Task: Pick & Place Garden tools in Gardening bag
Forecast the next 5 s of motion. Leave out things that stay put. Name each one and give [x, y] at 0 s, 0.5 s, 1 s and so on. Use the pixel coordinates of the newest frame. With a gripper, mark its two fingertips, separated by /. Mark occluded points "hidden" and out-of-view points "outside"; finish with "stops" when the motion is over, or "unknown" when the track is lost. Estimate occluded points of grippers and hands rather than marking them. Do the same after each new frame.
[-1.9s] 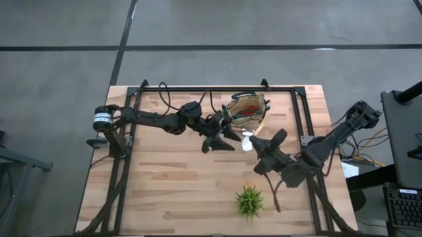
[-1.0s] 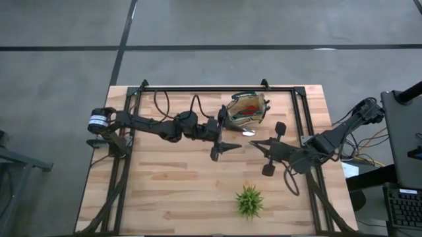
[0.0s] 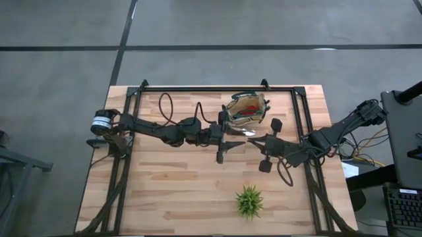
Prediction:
robot's left gripper: [244, 133]/[244, 140] [242, 134]/[242, 139] [236, 135]/[235, 140] [217, 134]/[217, 137] [213, 134]/[213, 137] stops
robot's right gripper: [248, 140]/[248, 140] [250, 138]/[250, 137] [248, 126]/[248, 126] [247, 118]/[248, 118] [240, 117]/[240, 117] [237, 119]/[237, 119] [240, 115]/[240, 115] [242, 118]/[245, 111] [254, 123]/[257, 116] [255, 122]/[256, 117] [242, 118]/[242, 118]

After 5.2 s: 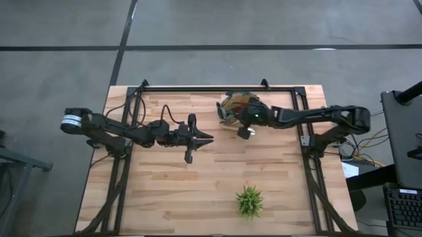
small trowel with wooden handle: [239, 130] [239, 130] [239, 130] [239, 130] [239, 130] [239, 130] [239, 130] [239, 131] [237, 134] [236, 141] [236, 145]
tan and green gardening bag: [239, 109] [228, 107] [228, 107] [228, 107] [229, 107] [227, 106] stops
robot's left gripper: [213, 136]/[213, 139] [214, 137]/[214, 140] [214, 137]/[214, 140] [214, 137]/[214, 140] [214, 137]/[214, 140] [213, 138]/[213, 141] [213, 138]/[213, 141] [213, 139]/[213, 141] [213, 140]/[213, 142] [214, 137]/[215, 142] [221, 147]/[223, 153]
robot's right gripper: [236, 117]/[236, 117] [225, 114]/[225, 114] [231, 114]/[232, 110] [242, 133]/[243, 125] [242, 137]/[243, 129] [239, 135]/[240, 128] [239, 136]/[239, 132] [238, 138]/[238, 137] [236, 138]/[236, 136] [240, 140]/[239, 138] [235, 146]/[234, 144]

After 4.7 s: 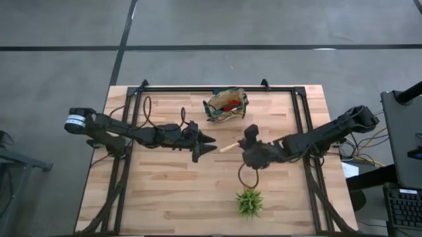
robot's left gripper: [215, 140]/[217, 146] [225, 151]/[226, 157] [225, 153]/[226, 158] [225, 154]/[225, 156] [225, 152]/[226, 154] [227, 144]/[228, 147] [230, 142]/[230, 145] [229, 148]/[230, 151] [230, 147]/[230, 151] [229, 147]/[229, 150] [228, 142]/[229, 148]
robot's right gripper: [239, 143]/[239, 142] [233, 145]/[232, 144] [235, 145]/[235, 144] [235, 144]/[234, 142] [239, 143]/[238, 138] [254, 141]/[255, 133] [257, 142]/[257, 132] [255, 137]/[255, 127] [247, 147]/[247, 137] [245, 146]/[245, 142] [245, 146]/[245, 146]

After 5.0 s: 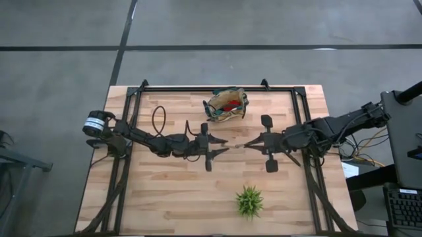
small trowel with wooden handle: [238, 145] [241, 138] [245, 127] [247, 117] [243, 111] [245, 109] [240, 109] [235, 115] [233, 119] stops
robot's left gripper: [228, 142]/[229, 148] [227, 141]/[228, 151] [225, 143]/[227, 153] [225, 144]/[227, 154] [225, 145]/[227, 154] [225, 145]/[227, 154] [225, 145]/[227, 154] [225, 145]/[227, 154] [225, 145]/[227, 154] [223, 144]/[225, 152] [217, 146]/[217, 146]
robot's right gripper: [245, 146]/[245, 146] [245, 138]/[245, 138] [244, 128]/[244, 128] [244, 117]/[244, 117] [241, 115]/[241, 115] [244, 112]/[244, 112] [241, 109]/[241, 109] [232, 116]/[232, 116] [231, 119]/[231, 119] [232, 120]/[233, 114] [245, 126]/[246, 124]

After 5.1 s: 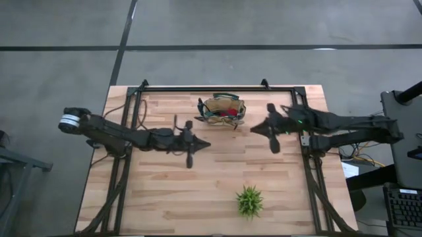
robot's left gripper: [212, 144]/[212, 144] [190, 138]/[190, 138] [176, 127]/[177, 128] [170, 125]/[170, 126] [164, 127]/[164, 127] stops
robot's right gripper: [249, 129]/[249, 129] [261, 139]/[261, 139] [267, 141]/[267, 141] [272, 142]/[272, 142] [270, 146]/[270, 146] stops

